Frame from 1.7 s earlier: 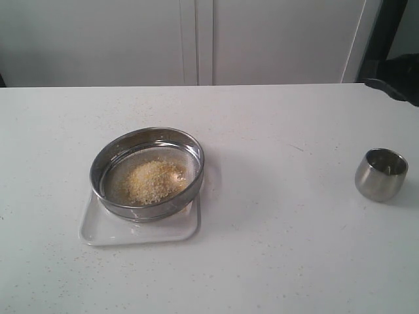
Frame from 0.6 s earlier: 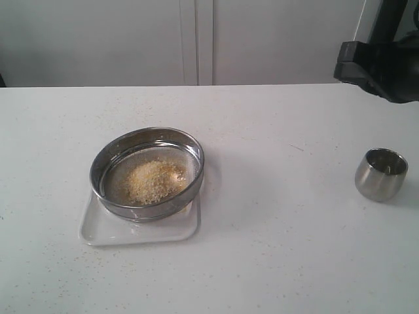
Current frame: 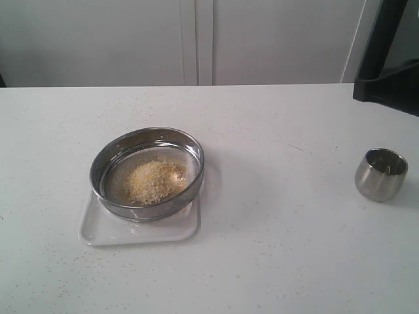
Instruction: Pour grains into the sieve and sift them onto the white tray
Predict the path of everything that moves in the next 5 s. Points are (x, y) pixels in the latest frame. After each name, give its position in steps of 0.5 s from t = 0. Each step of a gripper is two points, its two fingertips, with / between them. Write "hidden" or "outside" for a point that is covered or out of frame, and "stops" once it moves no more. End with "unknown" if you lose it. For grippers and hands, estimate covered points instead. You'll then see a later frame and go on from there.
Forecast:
robot's right gripper: (386, 77)/(386, 77) (387, 132)/(387, 132) (386, 164)/(386, 164) (385, 164)/(385, 164) outside outside outside stops

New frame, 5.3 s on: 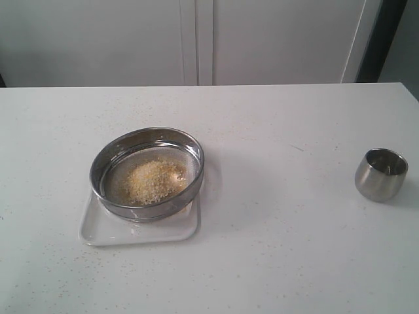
robot's left gripper: outside outside outside outside outside outside outside outside (32, 129)/(35, 129) (70, 137)/(85, 135) (69, 158)/(100, 153)

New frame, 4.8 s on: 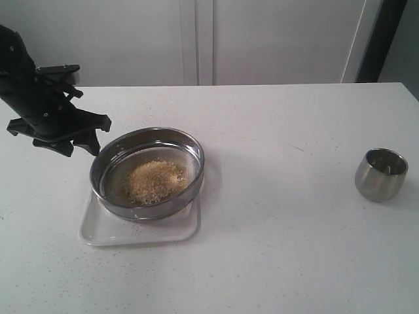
round metal sieve: (147, 173) (147, 173) (147, 173) (147, 173) (147, 173) (148, 172) (148, 163) (144, 162) (140, 166) (143, 168) (146, 174)
robot's left gripper: (67, 152)/(99, 147) (74, 168)/(104, 163) (79, 176)/(105, 172) (79, 175)/(105, 171) (94, 173)/(104, 171) (97, 175)/(105, 173) (102, 165)/(107, 164) (96, 152)/(102, 151) (95, 156)/(101, 155) (95, 159)/(101, 158) (100, 137)/(106, 137)

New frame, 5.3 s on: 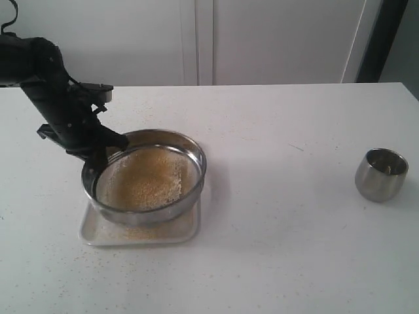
round metal sieve: (144, 177) (143, 172) (148, 138) (137, 142) (129, 150) (149, 153) (142, 130) (154, 140) (147, 154) (143, 157) (141, 156)
robot's left gripper: (98, 161)/(103, 162) (102, 145)/(108, 146) (99, 139)/(105, 139) (83, 142)/(88, 142) (78, 144)/(84, 145) (101, 142)/(106, 143) (98, 120)/(103, 119) (111, 130)/(116, 131) (102, 146)/(107, 146) (92, 142)/(97, 143) (100, 140)/(106, 139)

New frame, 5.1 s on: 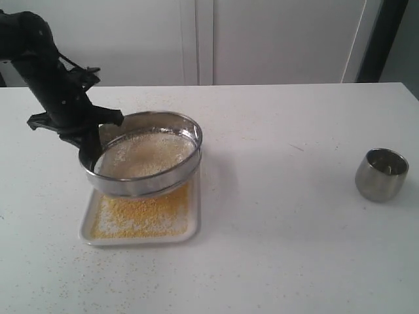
round metal sieve: (141, 155) (156, 144) (149, 153) (145, 166) (143, 175) (143, 165) (134, 158) (134, 146) (136, 136) (141, 140) (143, 149)
robot's left gripper: (95, 152)/(101, 151) (110, 141)/(115, 141) (107, 137)/(112, 137) (92, 160)/(98, 160) (105, 149)/(110, 150) (98, 168)/(104, 168) (87, 133)/(93, 133) (84, 142)/(90, 141) (89, 137)/(94, 136) (88, 156)/(93, 155) (81, 151)/(87, 151)

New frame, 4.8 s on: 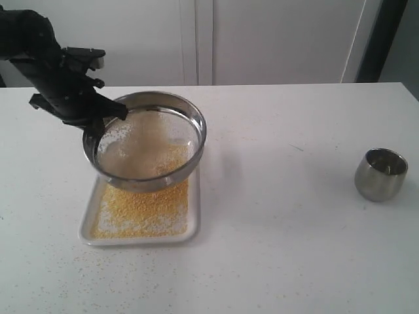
round metal sieve: (145, 142) (141, 159) (138, 169) (138, 160) (140, 161) (139, 163) (159, 156) (179, 149) (211, 156) (251, 172) (283, 186)
robot's left gripper: (93, 129)/(99, 129) (92, 151)/(98, 150) (95, 160)/(101, 160) (87, 148)/(93, 149) (99, 152)/(104, 152) (92, 154)/(97, 154) (91, 155)/(97, 155) (124, 133)/(130, 134) (174, 135)/(179, 135) (211, 146)/(216, 147) (238, 163)/(243, 164)

